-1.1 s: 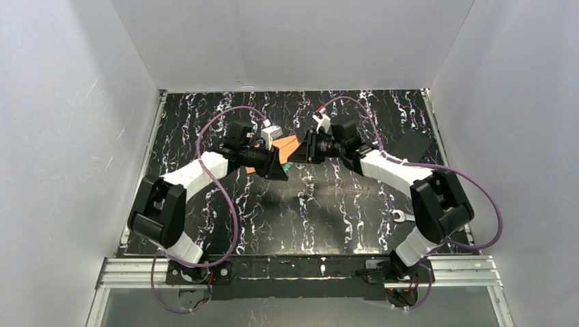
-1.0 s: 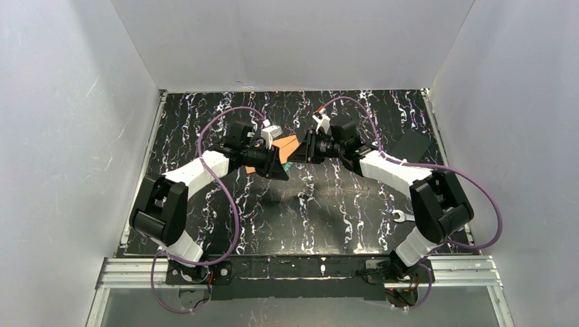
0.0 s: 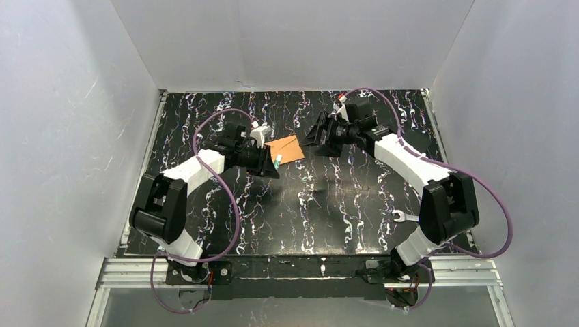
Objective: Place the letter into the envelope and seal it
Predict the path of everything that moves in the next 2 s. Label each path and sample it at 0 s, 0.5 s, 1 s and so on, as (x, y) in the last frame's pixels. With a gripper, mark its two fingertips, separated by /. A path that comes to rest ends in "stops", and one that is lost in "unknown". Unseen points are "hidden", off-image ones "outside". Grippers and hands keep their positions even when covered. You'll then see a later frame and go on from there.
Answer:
green and white glue stick: (277, 163) (279, 175) (284, 183) stops
robot's left gripper: (276, 176)/(279, 176) (271, 186)/(277, 187) (267, 189)/(279, 190) (242, 153)/(269, 152) (172, 167)/(203, 156)
robot's right gripper: (300, 144)/(313, 153) (305, 153)/(319, 162) (309, 155)/(324, 163) (335, 145)/(355, 151) (380, 109)/(408, 116)

